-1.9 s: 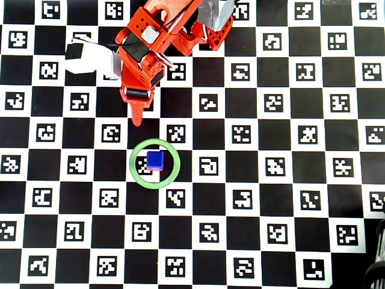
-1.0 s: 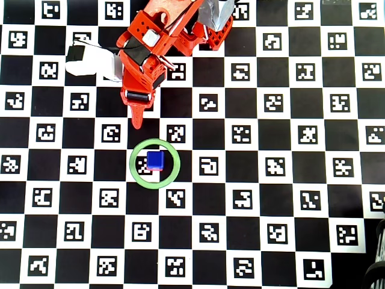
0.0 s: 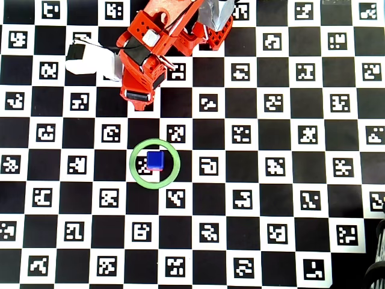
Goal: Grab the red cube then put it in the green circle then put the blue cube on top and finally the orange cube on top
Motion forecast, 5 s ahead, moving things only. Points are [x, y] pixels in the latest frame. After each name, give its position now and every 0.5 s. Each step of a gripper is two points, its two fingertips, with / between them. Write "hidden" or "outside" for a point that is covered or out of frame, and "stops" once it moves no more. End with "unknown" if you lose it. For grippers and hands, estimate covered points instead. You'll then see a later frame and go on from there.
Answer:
red robot gripper: [141, 103]/[143, 89] [139, 101]/[141, 86] [132, 103]/[135, 86] [147, 131]/[148, 113] [165, 159]/[163, 141] [158, 164]/[157, 146] [149, 163]/[149, 145] [151, 164]/[151, 146] stops

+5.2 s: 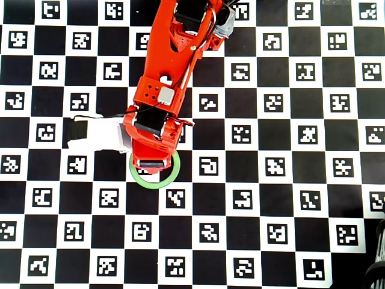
red robot gripper: [152, 164]/[153, 147] [153, 165]/[153, 147] [154, 165]/[155, 148] [155, 172]/[156, 148] [157, 182]/[156, 145] [168, 168]/[170, 130] [194, 143]/[195, 121] [206, 131]/[203, 125] [202, 124]/[197, 122] [198, 116]/[194, 115] [201, 108]/[197, 108]

